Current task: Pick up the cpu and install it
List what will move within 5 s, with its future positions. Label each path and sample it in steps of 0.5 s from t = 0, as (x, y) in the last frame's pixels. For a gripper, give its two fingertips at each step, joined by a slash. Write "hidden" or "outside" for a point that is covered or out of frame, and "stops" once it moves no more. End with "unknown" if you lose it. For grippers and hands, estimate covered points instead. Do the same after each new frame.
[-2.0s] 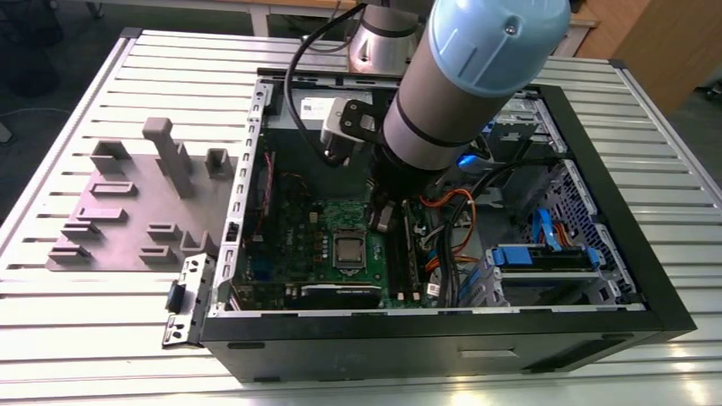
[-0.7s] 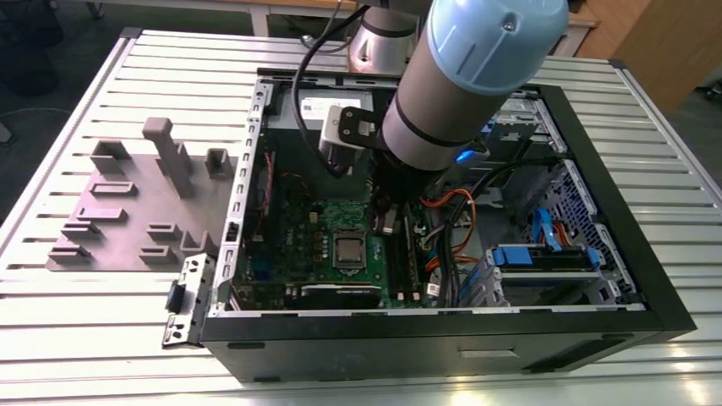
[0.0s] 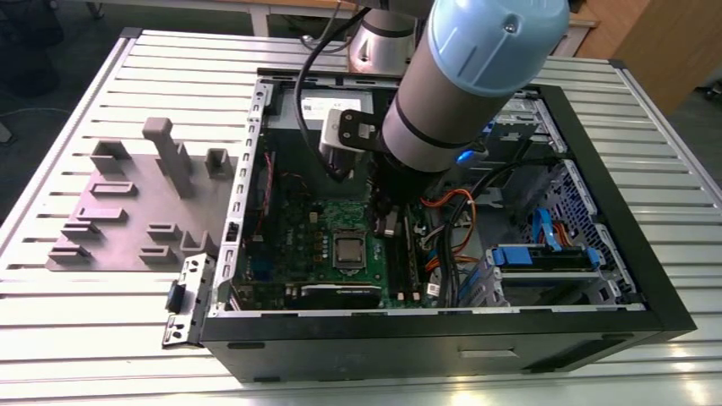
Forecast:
gripper: (375, 220)/(375, 221) (375, 221)/(375, 222) (375, 224)/(375, 224) (375, 227)/(375, 228) (375, 231)/(375, 232) (375, 235)/(375, 235) (376, 239)/(375, 239) (376, 242)/(376, 243) stops

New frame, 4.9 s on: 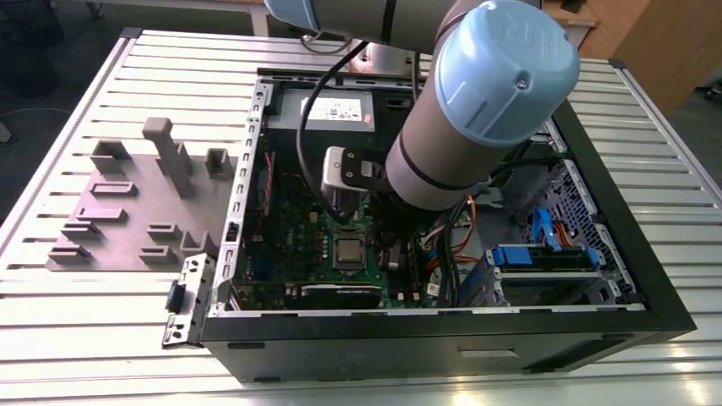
gripper: (378, 247)/(378, 247) (377, 250)/(377, 251) (377, 252)/(377, 253) (377, 255)/(377, 256) (377, 258)/(377, 258) (377, 261)/(377, 261) stops

